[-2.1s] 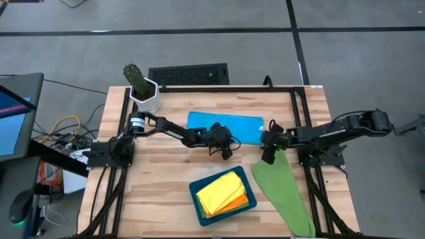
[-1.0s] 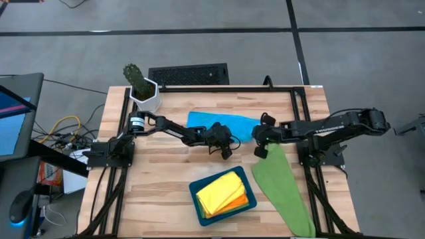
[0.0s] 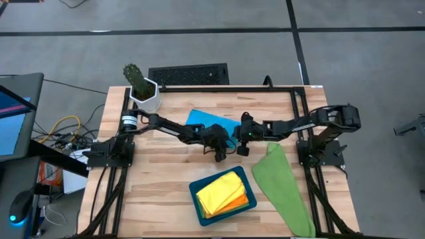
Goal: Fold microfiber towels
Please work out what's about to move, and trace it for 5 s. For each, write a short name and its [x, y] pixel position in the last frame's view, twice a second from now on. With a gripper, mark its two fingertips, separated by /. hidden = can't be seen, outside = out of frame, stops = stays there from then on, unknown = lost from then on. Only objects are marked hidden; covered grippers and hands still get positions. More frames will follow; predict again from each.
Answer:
robot's left gripper: [229, 146]/[229, 146] [216, 141]/[216, 141] [211, 138]/[211, 138] [212, 139]/[212, 139] [208, 137]/[208, 137] [218, 131]/[218, 131] [218, 133]/[218, 133] [217, 133]/[217, 133] [216, 134]/[216, 134] [215, 134]/[215, 134] [213, 139]/[213, 139]
robot's right gripper: [232, 135]/[233, 135] [228, 133]/[228, 133] [219, 136]/[219, 136] [215, 136]/[215, 135] [217, 133]/[217, 127] [236, 131]/[236, 123] [239, 135]/[239, 128] [234, 127]/[234, 126] [223, 124]/[223, 122] [220, 117]/[221, 110] [227, 133]/[227, 126]

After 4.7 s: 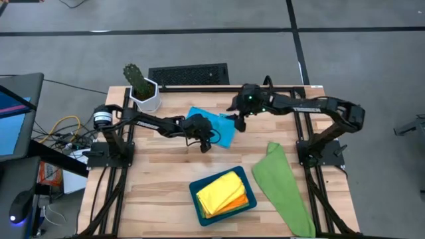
robot's left gripper: [214, 135]/[214, 135] [213, 139]/[213, 139] [212, 137]/[212, 137] [209, 136]/[210, 138] [209, 137]/[211, 143] [214, 140]/[215, 141] [214, 136]/[214, 136] [211, 138]/[211, 138] [207, 138]/[207, 138] [210, 138]/[210, 138] [202, 130]/[205, 136]
robot's right gripper: [225, 118]/[226, 110] [226, 137]/[226, 130] [226, 136]/[226, 130] [227, 138]/[227, 132] [228, 138]/[228, 132] [228, 138]/[228, 132] [229, 139]/[229, 133] [226, 142]/[226, 136] stops

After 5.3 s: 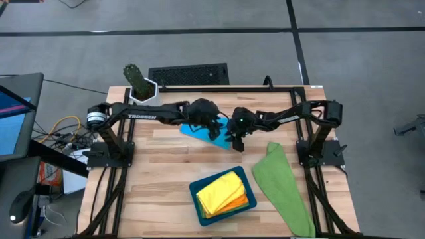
robot's left gripper: [220, 118]/[223, 124] [218, 135]/[219, 136] [215, 143]/[215, 143] [215, 143]/[215, 144] [218, 143]/[218, 143] [218, 133]/[218, 134] [190, 123]/[191, 124] [177, 132]/[184, 134] [181, 136]/[185, 137] [193, 133]/[193, 133] [195, 132]/[195, 132]
robot's right gripper: [225, 141]/[225, 135] [219, 126]/[220, 121] [219, 126]/[221, 121] [215, 128]/[216, 125] [217, 118]/[218, 114] [226, 146]/[226, 142] [225, 148]/[225, 145] [226, 146]/[226, 142] [226, 143]/[227, 140] [215, 140]/[215, 136] [211, 145]/[212, 141]

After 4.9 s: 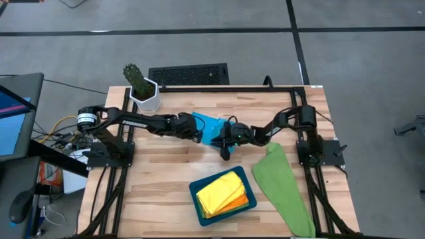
blue microfiber towel: [214, 131] [215, 132] [220, 132] [223, 134] [225, 135] [225, 135] [225, 135] [226, 135] stops
robot's left gripper: [194, 133]/[194, 133] [199, 129]/[199, 129] [210, 133]/[210, 133] [223, 140]/[223, 140] [228, 146]/[228, 146] [226, 139]/[230, 143] [212, 122]/[216, 127] [214, 130]/[217, 135] [223, 138]/[226, 144] [222, 145]/[224, 151] [219, 127]/[222, 131]
robot's right gripper: [210, 145]/[211, 141] [210, 137]/[210, 133] [229, 123]/[230, 119] [231, 128]/[233, 124] [232, 130]/[233, 126] [232, 135]/[233, 131] [226, 150]/[227, 146] [230, 143]/[231, 140] [234, 143]/[234, 139] [237, 142]/[238, 139] [241, 128]/[245, 125]

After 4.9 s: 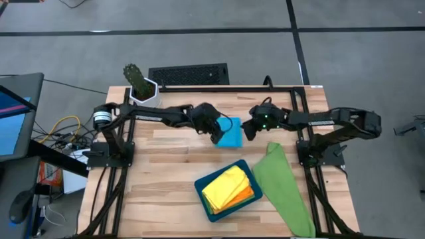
blue microfiber towel: [228, 133] [228, 133] [226, 133] [225, 133] [221, 144] [226, 162] [238, 185] [238, 194] [235, 189] [237, 192] [237, 193]
robot's left gripper: [221, 129]/[225, 134] [215, 124]/[220, 129] [214, 125]/[218, 130] [208, 120]/[211, 125] [182, 92]/[187, 99] [173, 94]/[178, 99] [173, 100]/[179, 105] [174, 104]/[180, 109] stops
robot's right gripper: [240, 127]/[242, 124] [237, 129]/[243, 125] [230, 131]/[236, 128] [231, 127]/[231, 126] [221, 126]/[221, 126] [230, 169]/[230, 169] [246, 190]/[246, 189] [239, 191]/[239, 190] [236, 187]/[235, 186] [242, 192]/[242, 192] [239, 194]/[238, 193]

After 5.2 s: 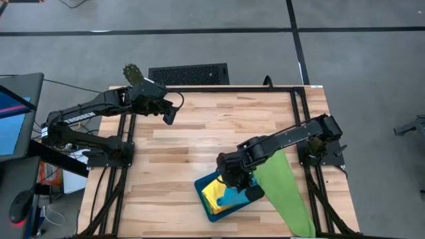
blue microfiber towel: [236, 193] [232, 195] [236, 173] [235, 159] [223, 165] [225, 158] [226, 163] [224, 175] [222, 184] [220, 192] [220, 194]
robot's left gripper: [174, 104]/[179, 108] [173, 104]/[179, 109] [172, 105]/[177, 110] [171, 104]/[177, 110] [171, 104]/[177, 110] [172, 105]/[178, 110] [172, 104]/[178, 110] [172, 105]/[178, 110] [172, 106]/[178, 111] [172, 106]/[178, 111] [175, 115]/[180, 119]
robot's right gripper: [239, 194]/[239, 193] [233, 195]/[233, 194] [233, 167]/[233, 167] [235, 149]/[234, 149] [223, 171]/[222, 170] [228, 154]/[228, 153] [229, 163]/[229, 162] [228, 179]/[228, 178] [226, 193]/[226, 192] [227, 207]/[225, 200] [226, 183]/[226, 172]

